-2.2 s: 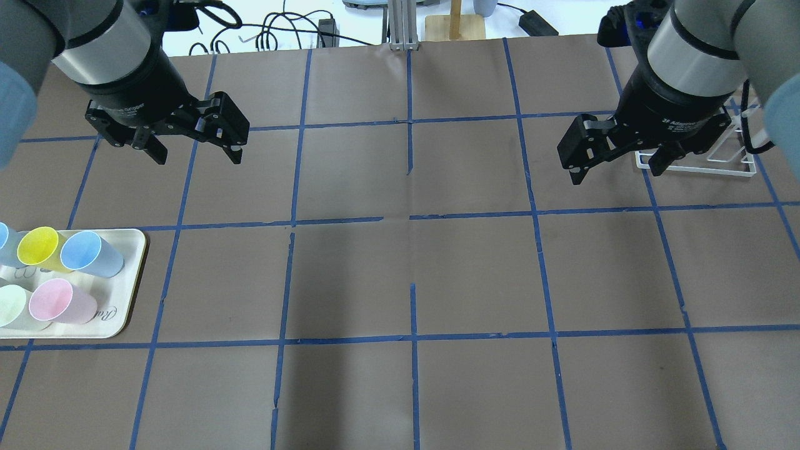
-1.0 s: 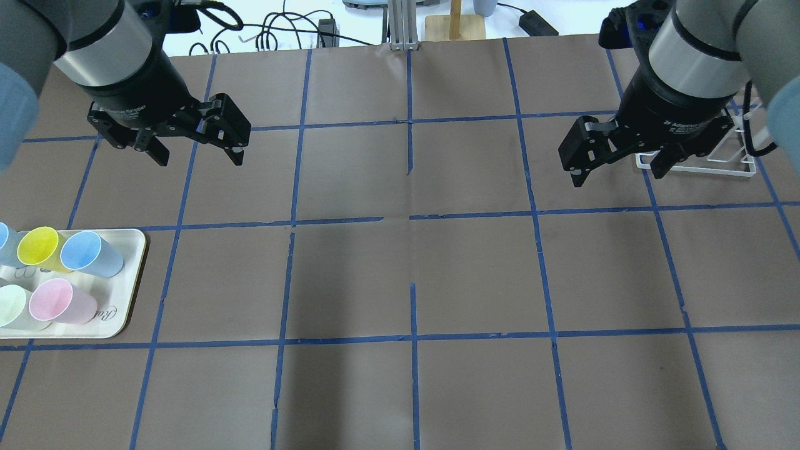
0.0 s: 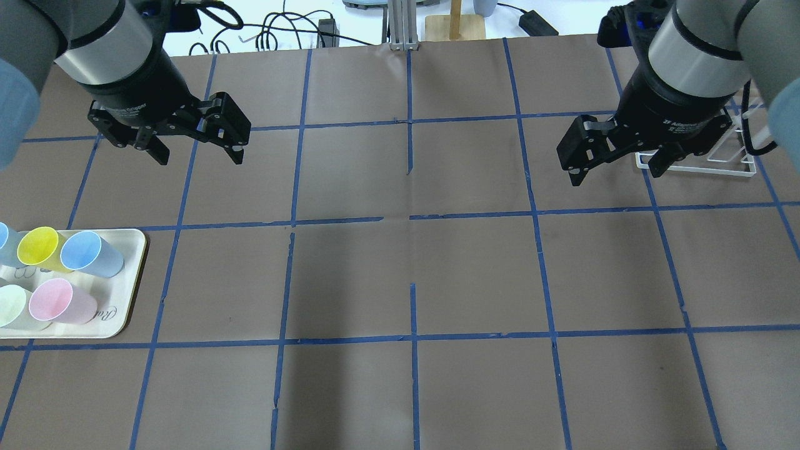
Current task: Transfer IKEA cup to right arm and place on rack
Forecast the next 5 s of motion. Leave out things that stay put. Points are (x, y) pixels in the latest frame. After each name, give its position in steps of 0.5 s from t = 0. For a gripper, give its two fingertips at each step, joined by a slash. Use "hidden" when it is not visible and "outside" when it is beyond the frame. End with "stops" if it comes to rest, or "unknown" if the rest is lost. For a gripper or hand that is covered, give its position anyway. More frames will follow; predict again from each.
light blue cup: (92, 254) (92, 254) (92, 254) (92, 254) (92, 254) (92, 254) (92, 254) (92, 254) (92, 254) (92, 254) (111, 238)
robot's left gripper: (168, 159)/(235, 158) (129, 161)/(192, 168) (50, 174)/(96, 186) (44, 177)/(76, 195) (46, 194)/(71, 218) (61, 205)/(81, 230) (68, 220)/(88, 247) (67, 226)/(85, 252) (71, 232)/(86, 255) (77, 237)/(87, 252) (77, 239)/(78, 240)
robot's right gripper: (577, 176)/(650, 169) (569, 176)/(641, 171) (525, 171)/(588, 170) (456, 127)/(509, 143) (424, 106)/(469, 135) (413, 52)/(436, 107) (412, 43)/(424, 111) (410, 33)/(418, 111) (400, 27)/(409, 106) (400, 31)/(407, 107) (402, 44)/(404, 115)

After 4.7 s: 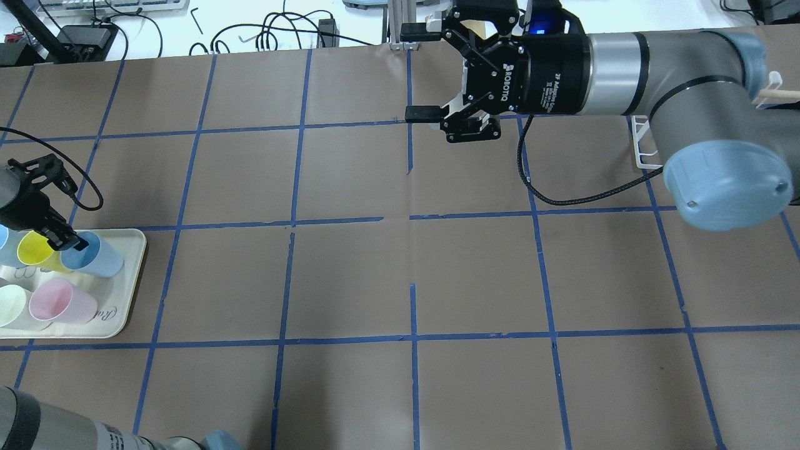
light blue cup: (92, 254) (120, 231) (148, 208) (171, 190) (231, 160) (284, 139) (301, 135) (320, 128) stops
robot's left gripper: (79, 241)/(83, 247) (78, 232)/(78, 233) (129, 200)/(129, 200) (168, 198)/(168, 198) (250, 164)/(250, 163) (287, 155)/(287, 154) (298, 152)/(298, 151) (318, 144)/(318, 143) stops
robot's right gripper: (401, 37)/(405, 111) (402, 42)/(404, 114) (399, 35)/(401, 108) (390, 27)/(391, 102) (389, 26)/(390, 101) (377, 41)/(381, 114) (377, 50)/(381, 121) (369, 66)/(376, 135) (365, 61)/(373, 134) (362, 55)/(370, 134) (355, 73)/(365, 150)

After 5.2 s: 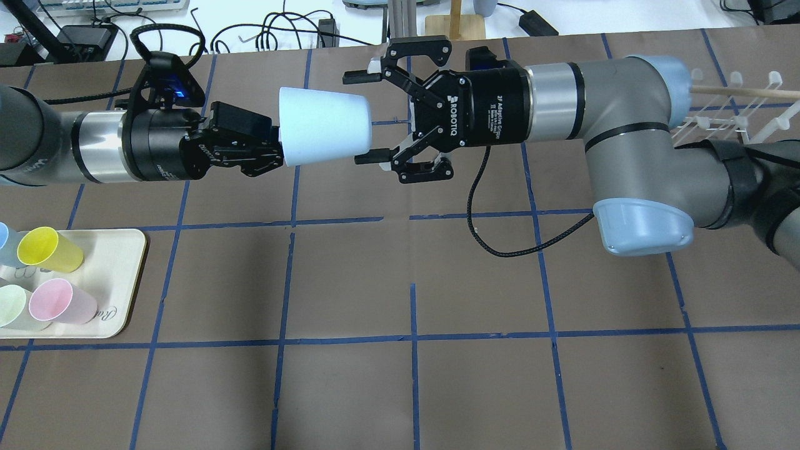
light blue cup: (324, 126) (324, 123) (326, 119) (334, 111) (347, 99) (369, 83) (396, 80) (426, 89) (456, 130) (503, 160) (584, 155)
robot's left gripper: (320, 142)/(320, 141) (320, 141)/(320, 140) (320, 144)/(315, 129) (313, 141)/(307, 123) (274, 127)/(266, 105) (246, 131)/(237, 110) (181, 155)/(173, 135) (190, 173)/(199, 159) (208, 177)/(234, 173) (204, 167)/(242, 163) (176, 149)/(239, 140)
robot's right gripper: (347, 79)/(357, 154) (337, 88)/(347, 154) (336, 92)/(345, 149) (341, 86)/(349, 144) (361, 69)/(366, 129) (384, 53)/(386, 113) (422, 37)/(423, 94) (437, 59)/(448, 105) (451, 106)/(477, 136) (512, 146)/(548, 159) (589, 122)/(630, 130)

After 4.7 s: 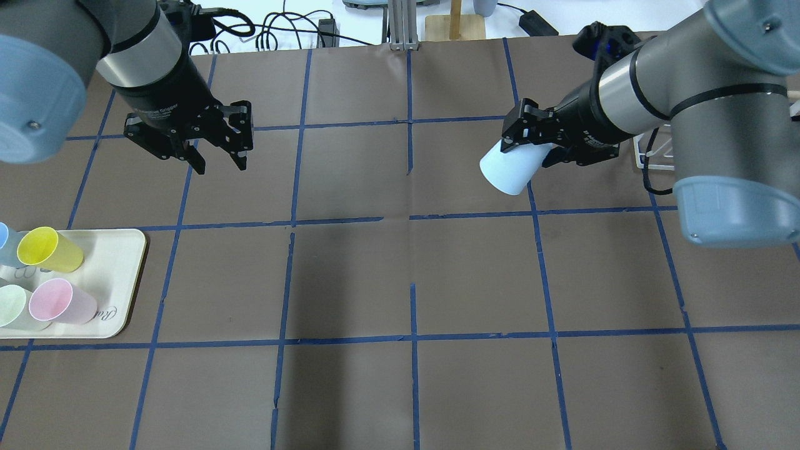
light blue cup: (516, 164) (617, 150) (711, 137) (719, 125) (719, 120) (720, 115) (715, 117) (710, 118) (704, 118) (700, 120) (697, 123)
robot's left gripper: (201, 158)/(242, 153) (169, 150)/(235, 144) (172, 153)/(237, 149) (168, 158)/(234, 154) (168, 161)/(234, 157) (171, 168)/(236, 165) stops
robot's right gripper: (534, 140)/(573, 149) (621, 118)/(664, 127) (697, 118)/(743, 128) (707, 108)/(750, 116) (712, 103)/(754, 111) (711, 98)/(752, 106) (706, 97)/(746, 106) (702, 100)/(741, 109) (696, 100)/(734, 109) (692, 102)/(730, 111) (690, 104)/(727, 113)

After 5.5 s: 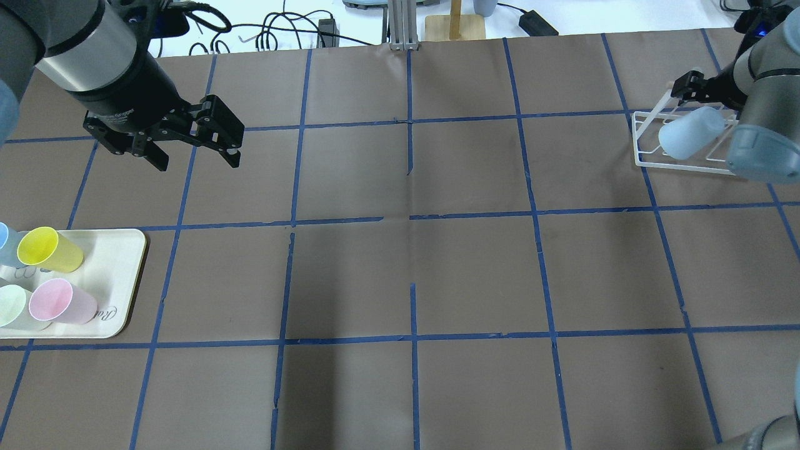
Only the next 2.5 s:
robot's left gripper: (169, 165)/(234, 162) (169, 164)/(234, 161) (164, 164)/(231, 161) (151, 151)/(219, 149) (144, 131)/(213, 130) (151, 136)/(219, 134)
robot's right gripper: (685, 101)/(738, 113) (689, 105)/(745, 118) (689, 140)/(754, 154) (646, 169)/(717, 177) (593, 187)/(666, 186) (585, 193)/(659, 193)

